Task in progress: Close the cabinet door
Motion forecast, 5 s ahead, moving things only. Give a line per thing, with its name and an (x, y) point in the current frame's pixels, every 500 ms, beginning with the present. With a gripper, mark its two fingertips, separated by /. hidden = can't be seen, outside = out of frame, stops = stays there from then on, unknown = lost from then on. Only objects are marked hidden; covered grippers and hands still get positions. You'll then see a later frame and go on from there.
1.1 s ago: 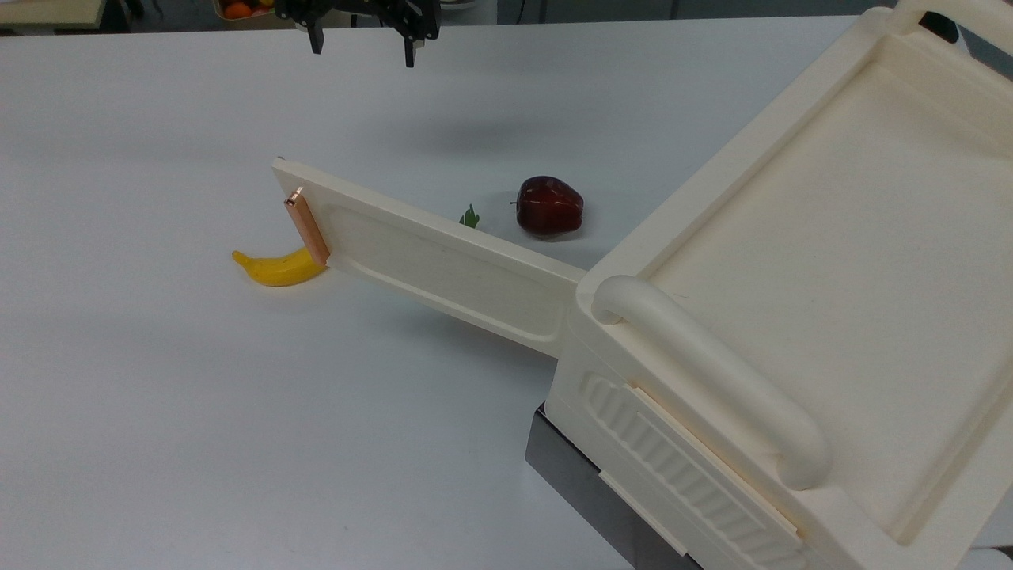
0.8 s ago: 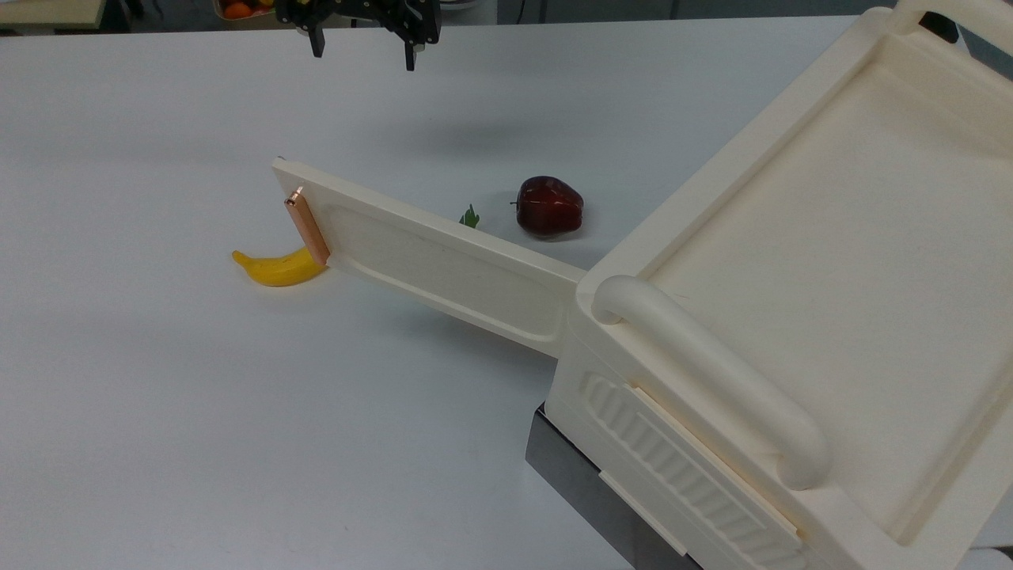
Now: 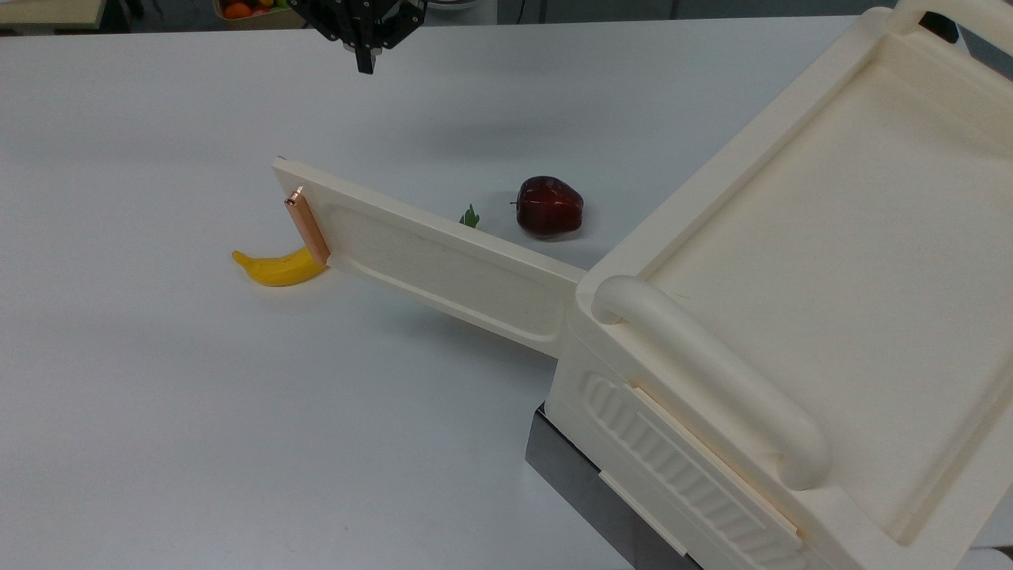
cream cabinet door with copper handle: (434, 260) (434, 260) (434, 260) (434, 260) (437, 257) (475, 228) (522, 209) (618, 192) (693, 196) (709, 203) hidden
gripper: (369, 72)/(370, 72) (338, 74)/(339, 74) (313, 144)/(314, 144) (311, 209)/(313, 209) (335, 210)/(336, 210) (394, 172)/(395, 172) (470, 153)/(471, 153) (603, 129)/(604, 129) (687, 111)/(688, 111) (692, 124)/(693, 123) (715, 156)/(716, 156)

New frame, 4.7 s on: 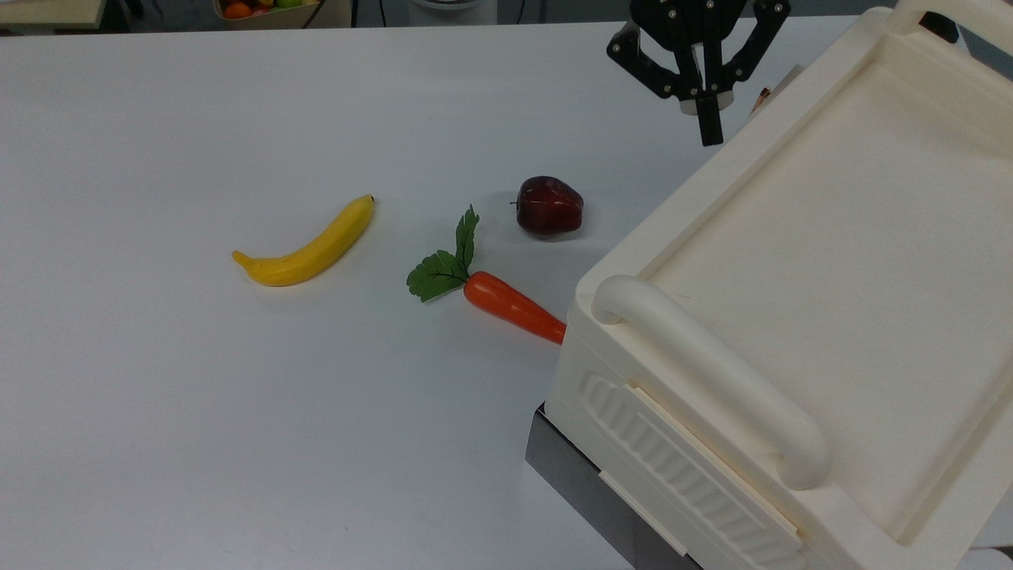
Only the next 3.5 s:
gripper: (711, 141)/(712, 141) (725, 157)/(726, 157) (729, 158)/(730, 158) (674, 172)/(675, 172) (510, 142)/(511, 142) (395, 67)/(396, 67) (358, 58)/(363, 59) (330, 49)/(398, 57)

